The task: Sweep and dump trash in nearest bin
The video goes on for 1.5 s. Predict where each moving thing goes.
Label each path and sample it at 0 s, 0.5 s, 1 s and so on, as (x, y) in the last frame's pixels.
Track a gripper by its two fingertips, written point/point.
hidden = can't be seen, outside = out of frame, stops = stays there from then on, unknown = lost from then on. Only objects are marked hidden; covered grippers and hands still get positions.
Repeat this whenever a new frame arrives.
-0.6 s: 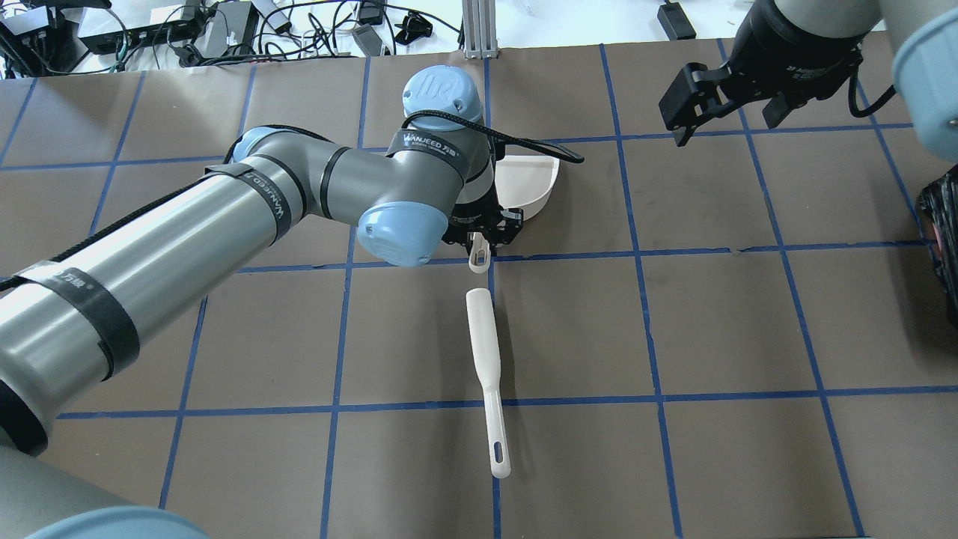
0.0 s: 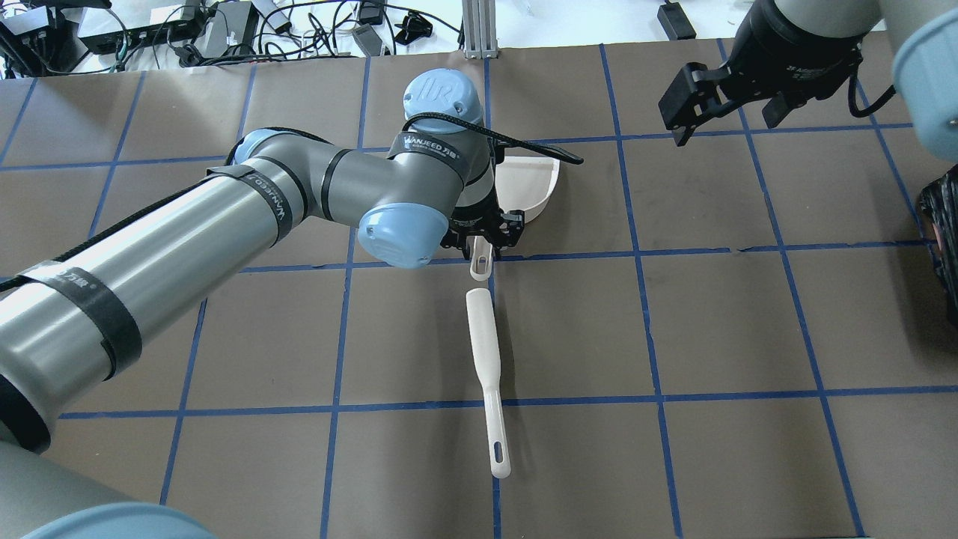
robot's left gripper: (474, 257)/(498, 257) (459, 248)/(515, 244) (405, 188)/(466, 184) (269, 142)/(337, 145)

